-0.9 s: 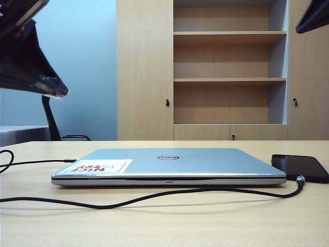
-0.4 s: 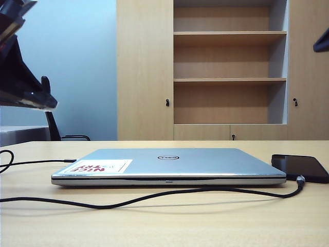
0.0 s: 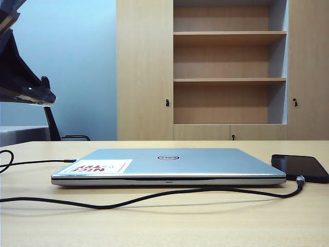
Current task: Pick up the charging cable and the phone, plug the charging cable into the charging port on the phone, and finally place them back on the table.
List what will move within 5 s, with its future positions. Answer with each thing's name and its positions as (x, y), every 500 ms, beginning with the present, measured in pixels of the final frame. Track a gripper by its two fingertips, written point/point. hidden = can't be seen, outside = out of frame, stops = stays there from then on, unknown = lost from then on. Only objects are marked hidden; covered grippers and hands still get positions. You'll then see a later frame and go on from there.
robot's left gripper: (52, 99)/(54, 98) (52, 106)/(53, 105) (50, 118)/(51, 118) (44, 75)/(45, 74) outside outside outside stops

